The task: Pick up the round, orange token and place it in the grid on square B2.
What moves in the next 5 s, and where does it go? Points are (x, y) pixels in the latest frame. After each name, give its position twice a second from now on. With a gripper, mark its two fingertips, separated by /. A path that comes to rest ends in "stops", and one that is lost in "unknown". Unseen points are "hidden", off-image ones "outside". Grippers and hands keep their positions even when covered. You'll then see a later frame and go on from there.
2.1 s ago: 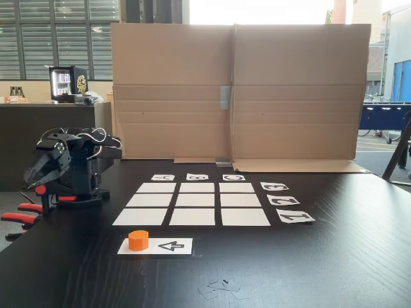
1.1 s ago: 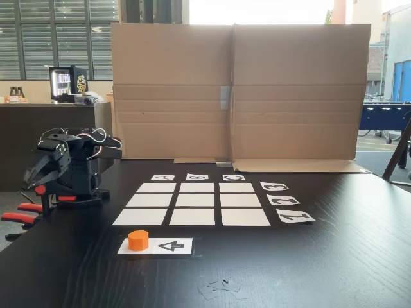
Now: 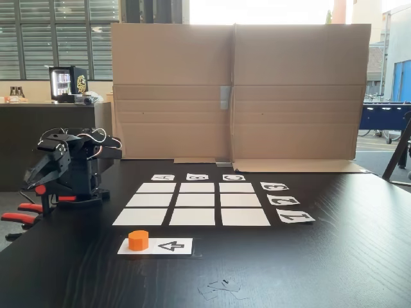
round orange token: (138, 241) (138, 241) (138, 241) (138, 241) (138, 241) (138, 241) (138, 241) (138, 241) (138, 241) (139, 241) (145, 219)
black robot gripper: (28, 187)/(26, 182) (28, 187)/(26, 182) (39, 177)/(37, 172) (58, 174)/(61, 168) (84, 185)/(101, 176) (111, 196)/(142, 184) (117, 212)/(156, 192) (125, 228)/(171, 210) (128, 234)/(176, 222) (130, 236)/(164, 235) (136, 215)/(154, 218)

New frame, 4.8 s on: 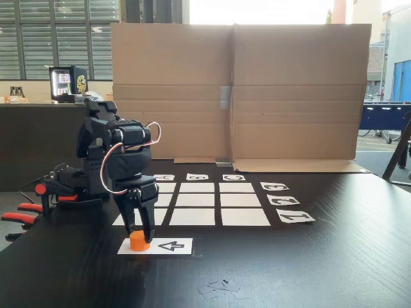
round orange token: (140, 241) (153, 186) (193, 133) (193, 153) (194, 174) (193, 182) (193, 191) (192, 196) stops
black robot gripper: (132, 235)/(148, 242) (143, 185)/(162, 183) (185, 137)/(201, 127) (185, 155)/(200, 149) (186, 173)/(205, 166) (184, 180)/(211, 163) (182, 186)/(217, 161) (172, 184)/(200, 139) (66, 183)/(68, 164) (37, 189)/(35, 182) (36, 190)/(34, 185)

